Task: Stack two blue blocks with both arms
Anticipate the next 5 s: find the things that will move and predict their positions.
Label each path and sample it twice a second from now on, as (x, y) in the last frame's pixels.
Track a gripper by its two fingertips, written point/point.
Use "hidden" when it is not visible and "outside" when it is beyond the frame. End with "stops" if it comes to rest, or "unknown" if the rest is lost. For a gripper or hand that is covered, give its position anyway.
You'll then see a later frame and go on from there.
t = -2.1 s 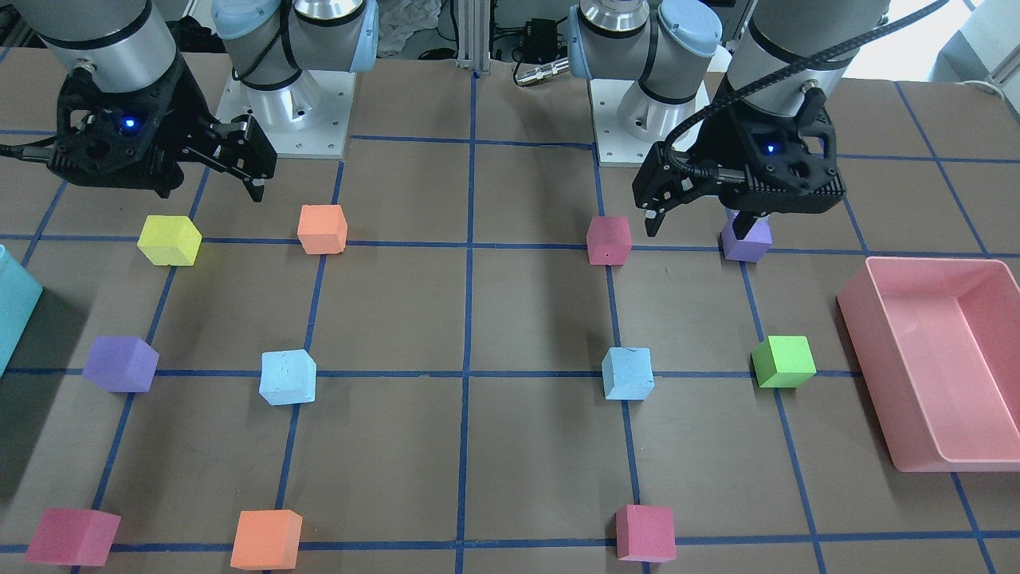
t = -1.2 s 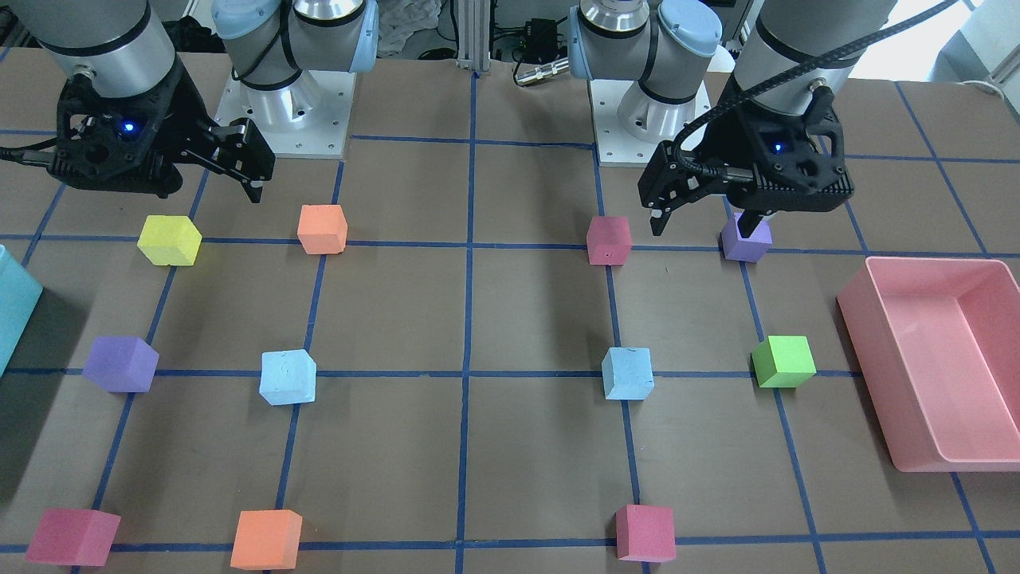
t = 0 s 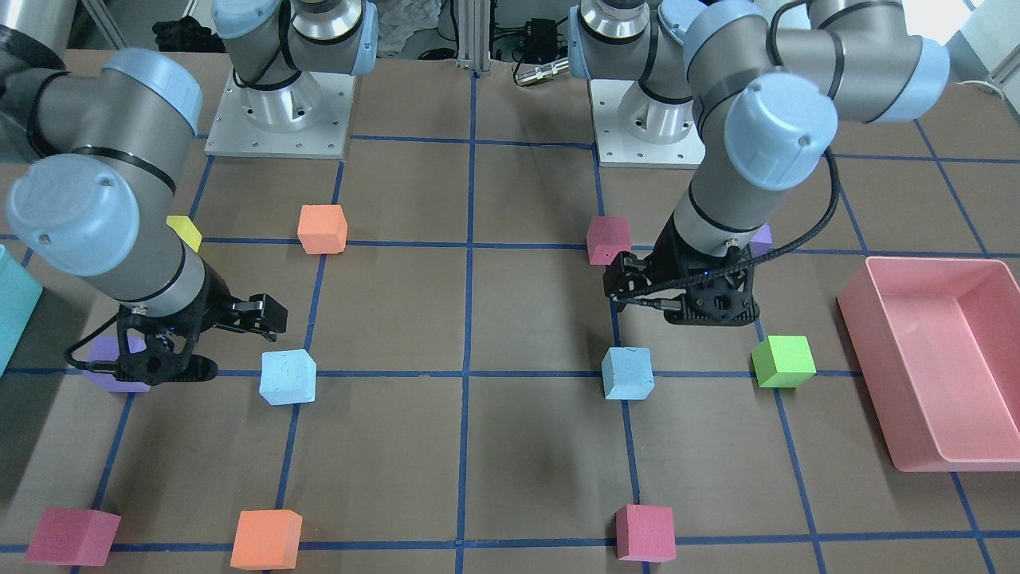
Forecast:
light blue block: (288, 376) (288, 376) (289, 376) (298, 378) (307, 380) (344, 372) (399, 356) (454, 340) (463, 338) stops
light blue block: (628, 373) (628, 373) (628, 373) (628, 373) (628, 373) (629, 374) (632, 376) (634, 378) (628, 343) (618, 308) (581, 304)
robot's left gripper: (686, 310)/(620, 308) (667, 360)/(607, 359) (660, 375)/(602, 375) (654, 376)/(598, 376) (649, 372)/(595, 372) (649, 384)/(597, 383) (644, 390)/(610, 390) (649, 386)/(614, 385) (652, 357)/(615, 356) (632, 314)/(595, 312) (585, 310)/(547, 309)
robot's right gripper: (271, 333)/(200, 333) (297, 358)/(233, 364) (312, 369)/(251, 377) (317, 370)/(257, 381) (306, 380)/(271, 386) (390, 368)/(354, 370) (457, 346)/(425, 345) (478, 337)/(447, 336) (488, 334)/(438, 332) (474, 340)/(414, 335) (354, 326)/(282, 324)

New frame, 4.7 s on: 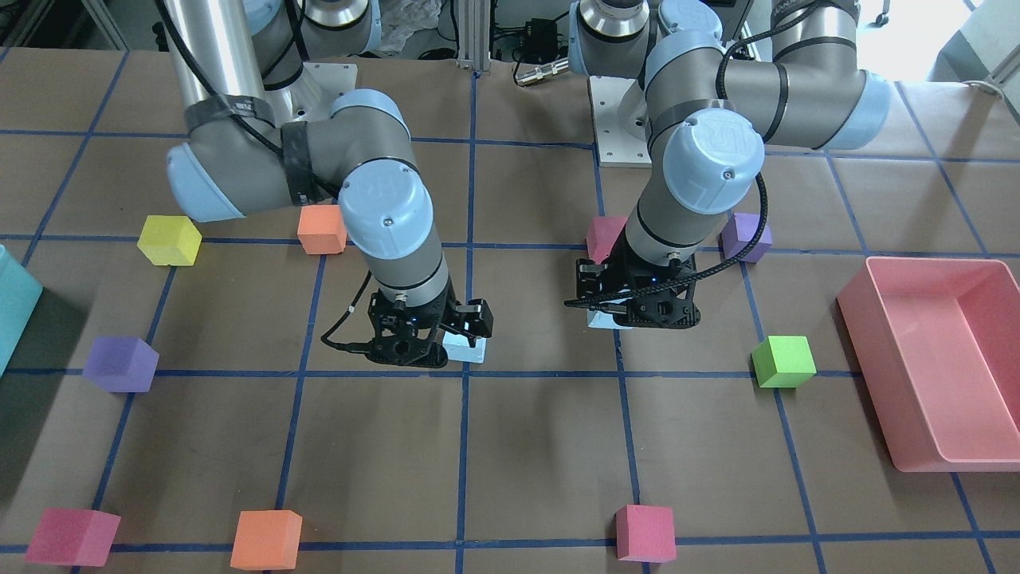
light blue block: (612, 303) (564, 305) (532, 306) hidden hidden hidden hidden hidden hidden (464, 314) (464, 314)
robot's left gripper: (618, 309)/(581, 308) (562, 314)/(523, 313) (502, 323)/(464, 321) (491, 328)/(453, 326) (488, 328)/(451, 325) (484, 327)/(448, 325) (483, 329)/(447, 326) (487, 335)/(437, 331) (496, 335)/(433, 328) (615, 311)/(544, 306) (738, 273)/(661, 274)
robot's right gripper: (440, 341)/(376, 337) (316, 305)/(242, 302) (252, 247)/(173, 240) (246, 212)/(164, 206) (258, 195)/(176, 190) stops

